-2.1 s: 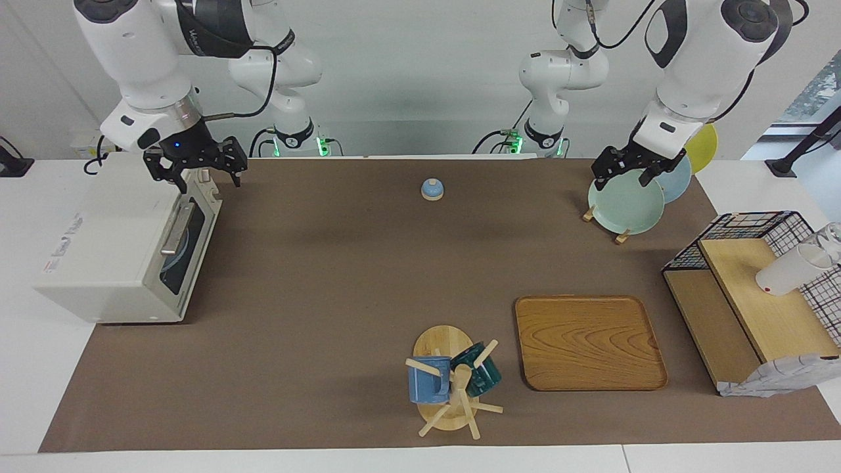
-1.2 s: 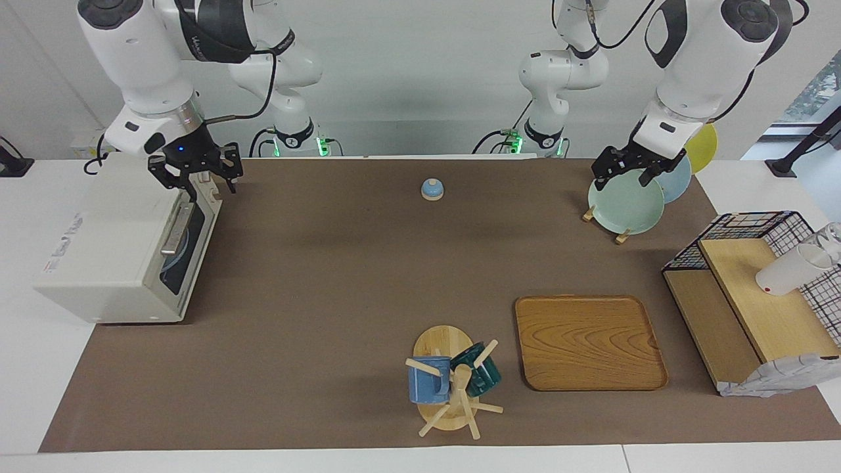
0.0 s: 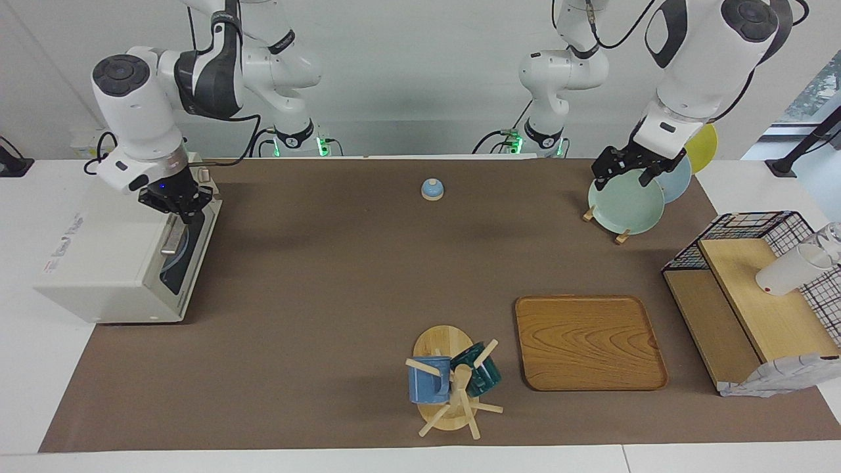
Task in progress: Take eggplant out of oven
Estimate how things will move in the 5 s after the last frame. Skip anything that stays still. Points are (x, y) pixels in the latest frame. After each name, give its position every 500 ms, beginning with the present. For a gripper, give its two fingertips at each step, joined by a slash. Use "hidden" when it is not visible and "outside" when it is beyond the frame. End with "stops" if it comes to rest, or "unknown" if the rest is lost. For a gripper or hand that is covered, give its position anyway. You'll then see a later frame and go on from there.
oven door with glass window: (191, 250) (191, 250) (191, 250) (192, 249) (201, 249) (219, 256) (225, 261) stops
robot's right gripper: (188, 221)/(188, 221) (179, 222)/(180, 222) (176, 223)/(177, 223) (176, 224)/(177, 224) (210, 232)/(211, 232) (249, 263)/(249, 263) (260, 275)/(261, 275) (267, 284)/(268, 284) (246, 260)/(256, 259) (217, 253)/(237, 252) (221, 254)/(224, 254)

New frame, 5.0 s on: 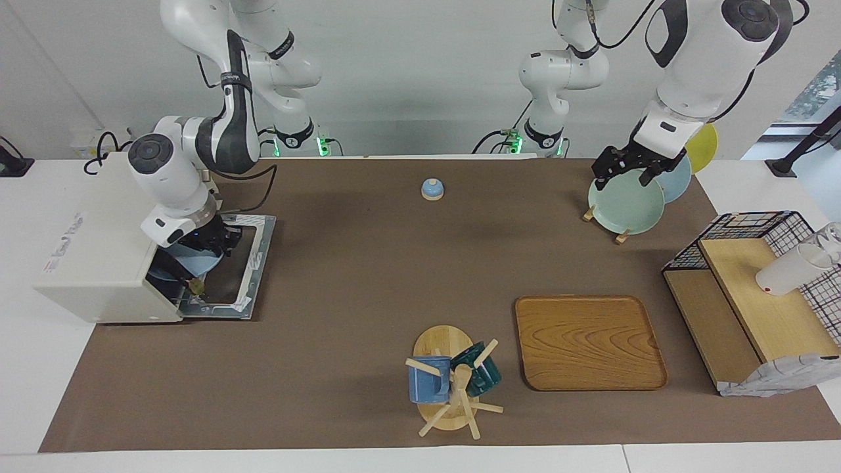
light blue plate: (180, 248) (200, 265) (288, 256) (358, 243) (422, 239) stops
dark purple eggplant: (175, 269) (210, 283) (298, 275) (371, 260) (434, 253) (436, 255) stops
robot's left gripper: (602, 186)/(643, 181) (602, 187)/(643, 182) (610, 191)/(650, 186) (617, 194)/(658, 188) (624, 195)/(664, 189) (626, 196)/(665, 189) (625, 203)/(661, 192) (566, 231)/(592, 210) (477, 259)/(492, 231) (441, 272)/(451, 244) (428, 269)/(437, 242)
robot's right gripper: (221, 254)/(224, 254) (249, 255)/(250, 255) (326, 241)/(327, 241) (403, 222)/(404, 222) (453, 230)/(454, 230) (457, 233)/(462, 232) (438, 232)/(453, 229) (345, 241)/(345, 241) (294, 267)/(295, 267) (282, 268)/(282, 268) (269, 272)/(270, 272)

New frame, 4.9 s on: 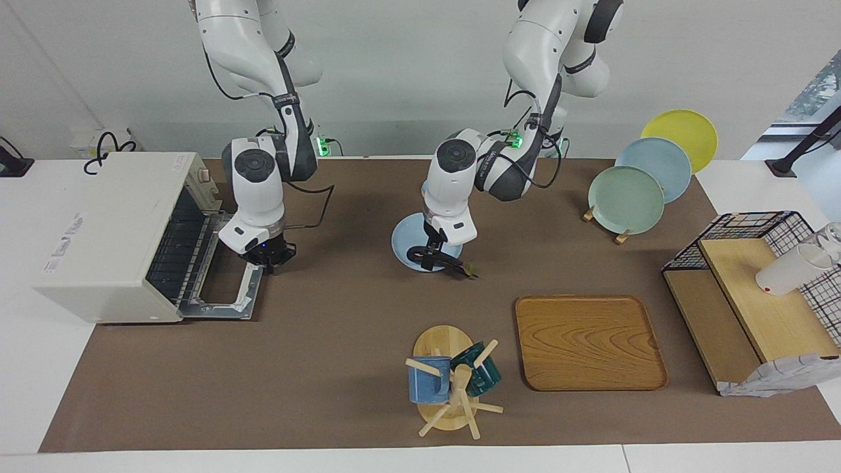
oven door with glass window: (230, 265) (230, 265) (226, 262) (211, 251) (192, 250) stops
dark purple eggplant: (439, 260) (439, 260) (439, 260) (439, 260) (447, 258) (516, 279) (559, 311) (580, 334) (587, 342) stops
robot's left gripper: (429, 270)/(439, 243) (428, 268)/(435, 245) (429, 268)/(434, 249) (430, 266)/(434, 252) (438, 264)/(441, 253) (506, 280)/(514, 271) (556, 303)/(568, 298) (570, 328)/(585, 325) (576, 329)/(591, 327) (570, 328)/(608, 324) (598, 288)/(639, 283)
robot's right gripper: (270, 272)/(270, 272) (267, 273)/(267, 272) (256, 269)/(257, 269) (227, 256)/(227, 256) (187, 243)/(187, 243) (188, 223)/(194, 222) (206, 212)/(225, 208) (199, 211)/(235, 204) (194, 208)/(241, 199) (202, 203)/(249, 197) (191, 197)/(240, 192)

